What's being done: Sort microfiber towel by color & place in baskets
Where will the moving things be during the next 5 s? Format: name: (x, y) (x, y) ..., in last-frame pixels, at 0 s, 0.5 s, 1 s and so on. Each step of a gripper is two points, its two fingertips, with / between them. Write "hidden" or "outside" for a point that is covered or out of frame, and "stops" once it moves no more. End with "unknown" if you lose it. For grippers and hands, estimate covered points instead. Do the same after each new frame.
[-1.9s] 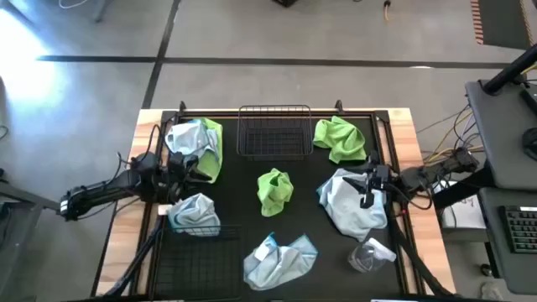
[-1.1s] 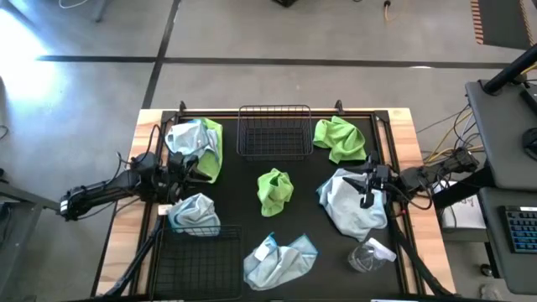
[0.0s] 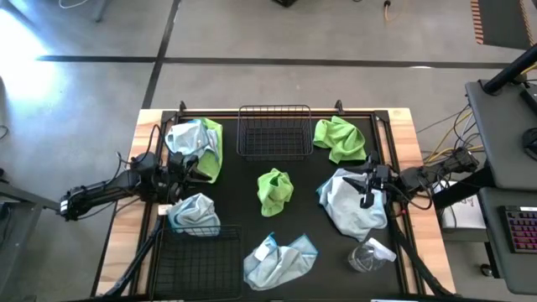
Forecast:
left gripper: (211, 178)/(210, 182) (211, 178)/(210, 182) (211, 178)/(210, 182) (211, 178)/(210, 182) (211, 178)/(210, 182) (211, 178)/(210, 182) (212, 175)/(210, 180) (211, 162)/(209, 166) (208, 151)/(207, 156) (200, 143)/(200, 146) (189, 133)/(189, 136)
right gripper: (343, 169)/(342, 178) (343, 169)/(342, 178) (343, 169)/(342, 178) (343, 169)/(342, 178) (343, 169)/(342, 177) (343, 169)/(343, 177) (346, 163)/(345, 170) (350, 155)/(348, 161) (351, 154)/(348, 160) (351, 154)/(349, 160) (364, 143)/(361, 150)

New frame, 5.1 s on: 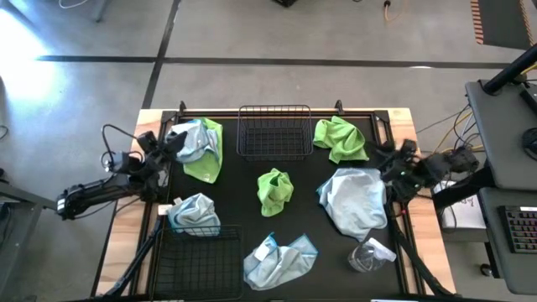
left gripper: (186, 131)/(187, 134) (182, 107)/(184, 111) (192, 102)/(194, 109) (196, 108)/(197, 114) (197, 110)/(199, 117) (204, 105)/(206, 113) (214, 98)/(218, 106) (221, 96)/(224, 104) (210, 95)/(214, 103) (207, 99)/(210, 106) (206, 102)/(209, 109)
right gripper: (367, 141)/(364, 148) (383, 121)/(382, 127) (394, 117)/(391, 126) (396, 116)/(392, 125) (399, 108)/(393, 117) (398, 107)/(390, 116) (394, 112)/(385, 121) (384, 116)/(377, 120) (366, 121)/(356, 132) (357, 123)/(344, 128) (354, 129)/(336, 129)

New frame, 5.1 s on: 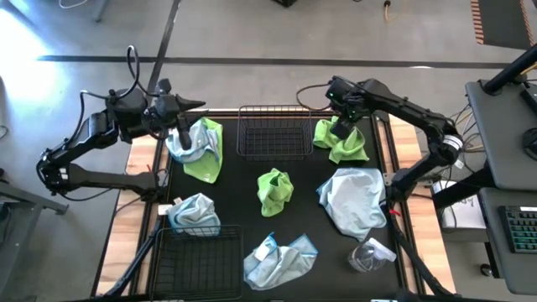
green microfiber towel: (341, 139) (341, 139) (341, 139) (341, 140) (340, 141) (340, 143) (340, 145) (339, 145) (338, 144) (326, 137) (310, 127)
right gripper: (353, 130)/(335, 129) (355, 137)/(336, 133) (356, 142)/(337, 138) (352, 146)/(335, 142) (346, 147)/(338, 145) (343, 149)/(339, 147) (343, 152)/(339, 150) (343, 151)/(338, 149) (340, 146)/(336, 144) (328, 131)/(324, 128) (309, 119)/(306, 116)

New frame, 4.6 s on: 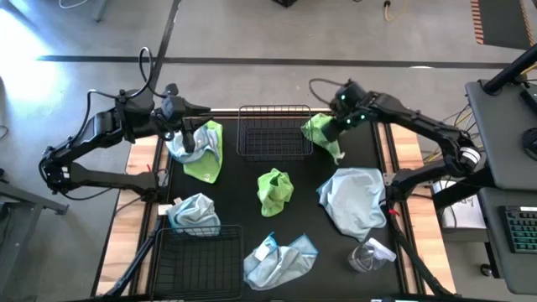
green microfiber towel: (324, 136) (307, 125) (290, 114) (274, 109) (258, 123) (259, 132) (267, 139) (273, 143) stops
left gripper: (211, 109)/(214, 116) (211, 110)/(213, 118) (211, 111)/(212, 119) (210, 112)/(211, 121) (209, 113)/(210, 122) (202, 114)/(203, 123) (194, 115)/(196, 125) (189, 117)/(191, 126) (187, 117)/(189, 126) (185, 117)/(185, 127) (180, 119)/(180, 129)
right gripper: (325, 128)/(321, 125) (305, 116)/(302, 114) (285, 105)/(282, 103) (266, 99)/(264, 96) (255, 111)/(252, 108) (264, 122)/(257, 116) (276, 128)/(264, 122) (286, 133)/(271, 127) (290, 145)/(274, 139) (287, 165)/(271, 160) (283, 185)/(267, 181)

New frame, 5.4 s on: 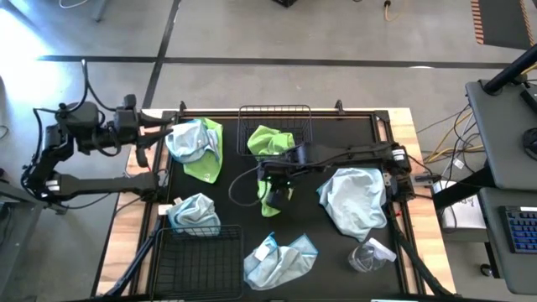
green microfiber towel: (274, 191) (274, 193) (274, 193) (274, 193) (270, 182) (264, 156) (266, 123) (261, 125) (267, 123) (273, 125) (277, 136)
left gripper: (173, 121)/(173, 130) (164, 122)/(164, 132) (159, 122)/(159, 132) (158, 122)/(159, 132) (157, 123)/(159, 132) (154, 125)/(156, 133) (151, 125)/(153, 134) stops
right gripper: (284, 192)/(268, 189) (283, 195)/(267, 193) (278, 195)/(272, 194) (275, 193)/(271, 193) (267, 176)/(264, 175) (260, 140)/(258, 137) (269, 99)/(266, 98) (271, 92)/(268, 91) (273, 92)/(270, 91) (277, 97)/(270, 96) (286, 120)/(271, 116)

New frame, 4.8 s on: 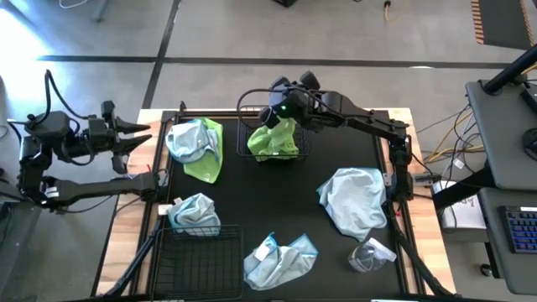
light blue microfiber towel: (354, 201) (354, 201) (354, 201) (354, 201) (354, 201) (354, 201) (354, 201) (355, 203) (351, 204) (340, 202) (329, 200)
right gripper: (284, 112)/(268, 109) (291, 131)/(275, 126) (297, 151)/(281, 146) (315, 178)/(299, 173) (336, 189)/(320, 184) (348, 194)/(332, 189) (352, 198)/(336, 192) (349, 201)/(338, 197) (342, 200)/(337, 198) (334, 190)/(329, 188) (325, 181)/(321, 178)

